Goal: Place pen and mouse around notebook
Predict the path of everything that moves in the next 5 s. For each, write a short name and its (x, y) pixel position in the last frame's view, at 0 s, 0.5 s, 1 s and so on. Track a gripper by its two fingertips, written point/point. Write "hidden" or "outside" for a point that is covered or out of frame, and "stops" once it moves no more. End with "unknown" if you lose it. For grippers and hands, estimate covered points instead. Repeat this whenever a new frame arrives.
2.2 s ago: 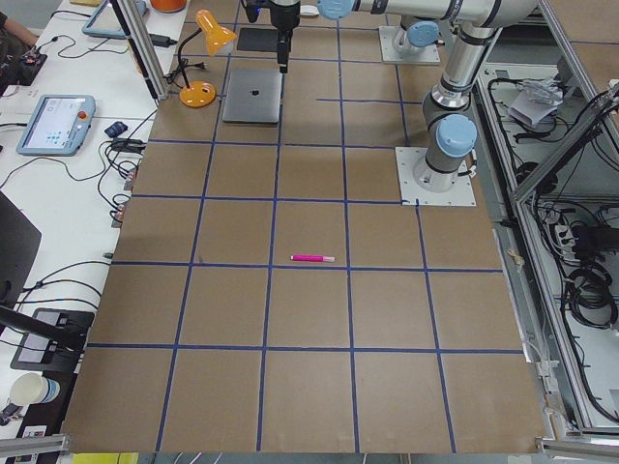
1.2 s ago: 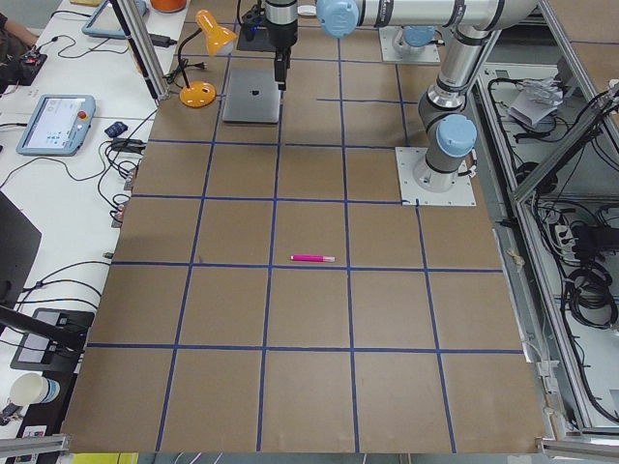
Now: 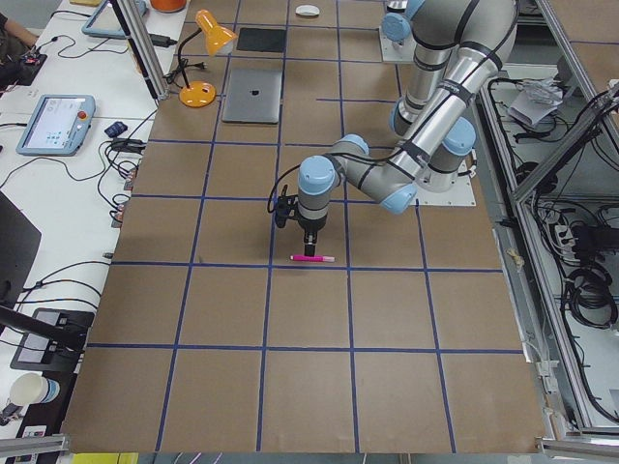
pink pen: (312, 258) (312, 258) (313, 259) (314, 260) (314, 261) (316, 231) (315, 194) (312, 153) (311, 127) (310, 102) (306, 94)
white computer mouse: (308, 11) (308, 11) (304, 8) (300, 5) (296, 2) (276, 15) (263, 26) (261, 35) stops
robot's left gripper: (309, 254)/(311, 228) (313, 264)/(312, 238) (312, 268)/(311, 243) (311, 268)/(311, 250) (313, 264)/(313, 259) (315, 245)/(315, 240) (316, 194)/(313, 190) (313, 155)/(309, 152) (314, 119)/(310, 118) (312, 104)/(308, 103) (308, 94)/(304, 94)
robot's right gripper: outside (306, 12)/(307, 2) (307, 17)/(307, 8) (307, 17)/(307, 11) (298, 11)/(298, 5) (273, 21)/(274, 13) (261, 37)/(262, 30) (260, 43)/(262, 37) (259, 43)/(261, 36) (260, 44)/(262, 36) (259, 37)/(262, 26)

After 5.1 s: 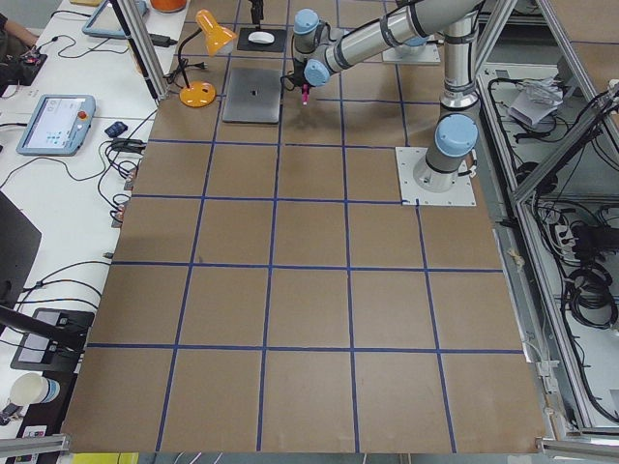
robot's left gripper: (307, 94)/(303, 94) (308, 98)/(304, 98) (311, 101)/(307, 101) (317, 94)/(299, 91) (306, 95)/(285, 85) (308, 100)/(294, 83) (308, 91)/(304, 72) (301, 79)/(301, 60) (295, 80)/(295, 61) stops
robot's right gripper: (259, 34)/(262, 23) (264, 6)/outside outside outside outside stops

